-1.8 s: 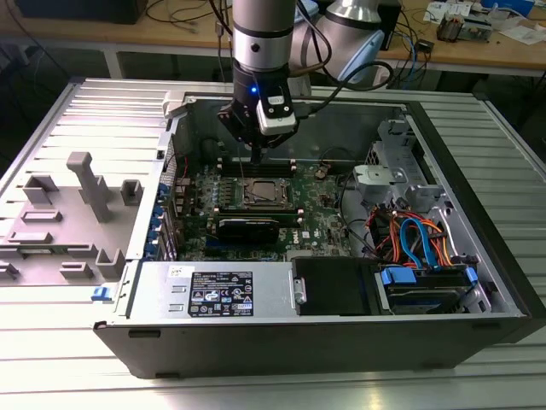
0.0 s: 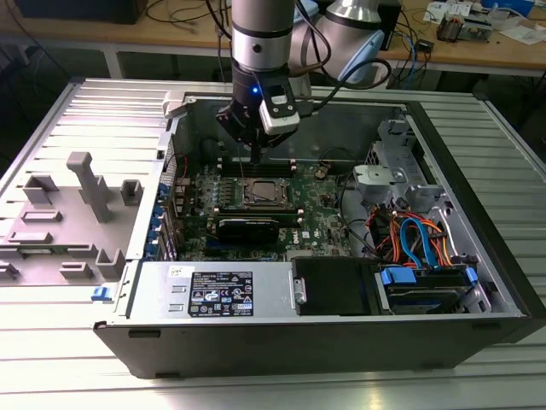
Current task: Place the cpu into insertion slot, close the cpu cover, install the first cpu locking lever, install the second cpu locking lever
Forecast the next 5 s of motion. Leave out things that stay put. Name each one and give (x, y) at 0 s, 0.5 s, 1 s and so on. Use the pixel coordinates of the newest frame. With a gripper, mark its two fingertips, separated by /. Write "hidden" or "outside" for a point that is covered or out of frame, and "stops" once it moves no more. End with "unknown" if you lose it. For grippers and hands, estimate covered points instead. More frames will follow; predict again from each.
gripper: (256, 161)/(256, 161) (253, 162)/(253, 162) (247, 162)/(247, 162) (246, 162)/(246, 162) (240, 162)/(240, 162) (235, 162)/(235, 162) stops

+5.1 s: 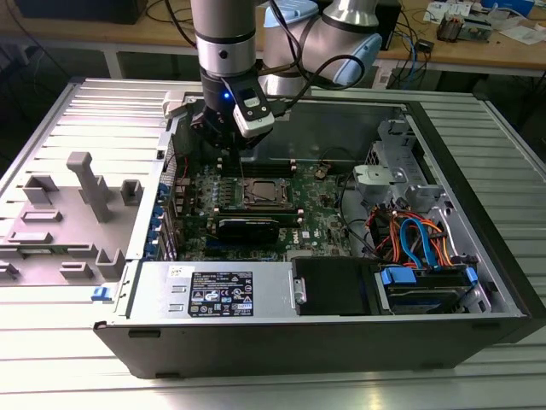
metal cpu locking lever: (241, 166) (241, 166) (241, 166) (241, 166) (241, 166) (241, 166) (241, 166) (241, 166) (242, 166) (243, 166) (255, 169)

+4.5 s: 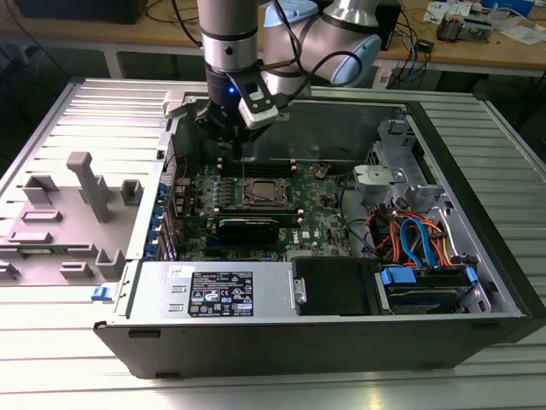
metal cpu locking lever: (243, 166) (255, 169) (259, 170) stops
gripper: (238, 158)/(237, 158) (241, 158)/(241, 158) (242, 158)/(242, 158) (243, 158)/(242, 158) (243, 158)/(242, 158) (246, 158)/(246, 158) (248, 160)/(248, 160) (250, 163)/(249, 163) (253, 164)/(252, 164) (256, 164)/(256, 164) (259, 165)/(258, 165)

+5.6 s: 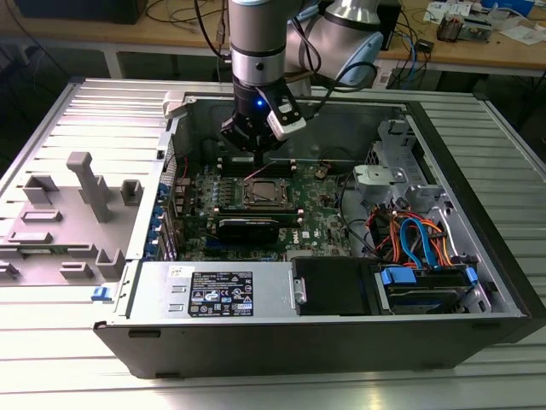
gripper: (259, 165)/(258, 165) (259, 166)/(258, 166) (259, 164)/(258, 164) (259, 165)/(259, 165) (261, 166)/(261, 166) (264, 166)/(263, 166) (267, 168)/(267, 168) (270, 170)/(270, 170) (272, 172)/(272, 172) stops

